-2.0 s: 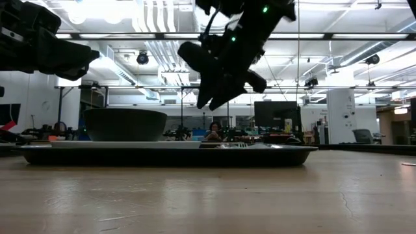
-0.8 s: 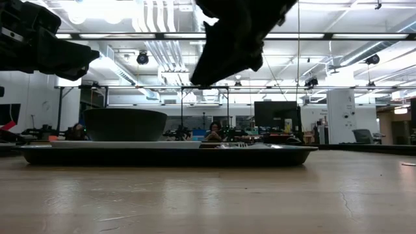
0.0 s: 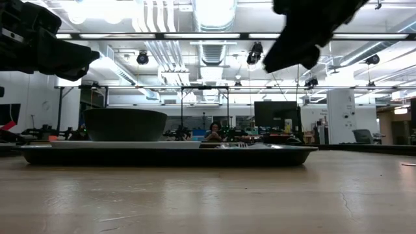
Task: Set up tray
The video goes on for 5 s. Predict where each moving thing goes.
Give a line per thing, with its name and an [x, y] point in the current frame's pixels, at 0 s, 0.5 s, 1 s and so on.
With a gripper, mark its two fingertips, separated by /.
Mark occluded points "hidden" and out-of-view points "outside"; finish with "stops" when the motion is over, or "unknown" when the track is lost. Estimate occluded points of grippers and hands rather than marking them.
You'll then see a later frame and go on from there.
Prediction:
robot's right gripper: [262, 67]/[263, 71] [319, 78]/[316, 83] [330, 82]/[327, 88] [365, 94]/[361, 100] outside/[412, 109] outside outside outside outside outside outside

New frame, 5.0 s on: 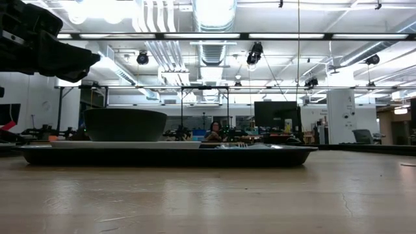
silver table knife: [410, 165] [408, 167] [386, 140] [365, 113] [330, 102] [276, 118] [256, 122] [262, 134] [265, 141] [267, 144] [268, 148]
robot's right gripper: outside outside outside outside [309, 94]/[309, 94] [261, 118]/[261, 119] [252, 120]/[252, 120] [267, 135]/[268, 135] [265, 146]/[266, 147] [266, 153]/[267, 153] [262, 154]/[268, 155]

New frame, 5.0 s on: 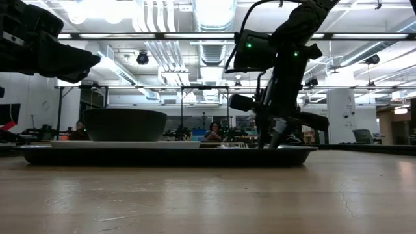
robot's left gripper: [95, 62]/[91, 60] [95, 62]/[91, 60] [95, 62]/[92, 60] [95, 62]/[92, 60] [95, 62]/[91, 60] [95, 62]/[92, 60] [96, 62]/[92, 60] [97, 55]/[93, 53] [97, 46]/[93, 44] [97, 42]/[93, 40] [96, 58]/[92, 56]
robot's right gripper: [262, 154]/[268, 155] [256, 146]/[270, 149] [221, 99]/[230, 102] [205, 76]/[211, 79] [184, 57]/[185, 63] [204, 58]/[202, 64] [246, 33]/[241, 39] [279, 21]/[273, 27] [305, 20]/[299, 25] [307, 29]/[301, 33] [300, 71]/[297, 72]

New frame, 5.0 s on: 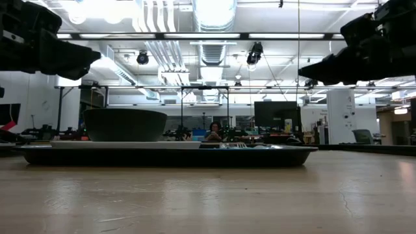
robot's right gripper: [300, 71]/[297, 72] [314, 75]/[309, 76] [325, 78]/[320, 79] stops

